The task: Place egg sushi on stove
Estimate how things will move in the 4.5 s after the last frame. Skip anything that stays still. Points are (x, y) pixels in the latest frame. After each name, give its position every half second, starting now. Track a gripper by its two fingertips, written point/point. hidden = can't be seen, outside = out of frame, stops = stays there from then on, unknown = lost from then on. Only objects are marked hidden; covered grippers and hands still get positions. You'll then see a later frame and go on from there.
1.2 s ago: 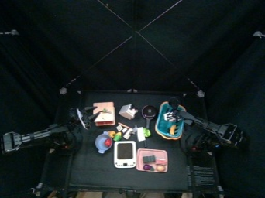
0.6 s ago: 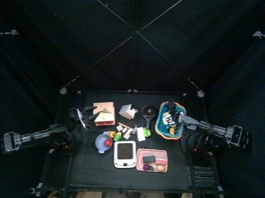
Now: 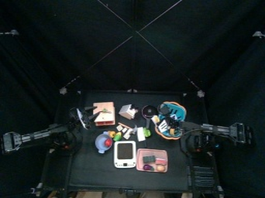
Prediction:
egg sushi: (156, 119) (147, 129) (138, 139) (130, 146) (125, 151) (123, 151) stops
robot's right gripper: (157, 124)/(161, 121) (146, 134)/(150, 129) (136, 142)/(139, 136) (131, 149)/(133, 142) (126, 153)/(126, 146) (127, 156)/(126, 149) (126, 154)/(126, 148) (126, 154)/(126, 146) stops

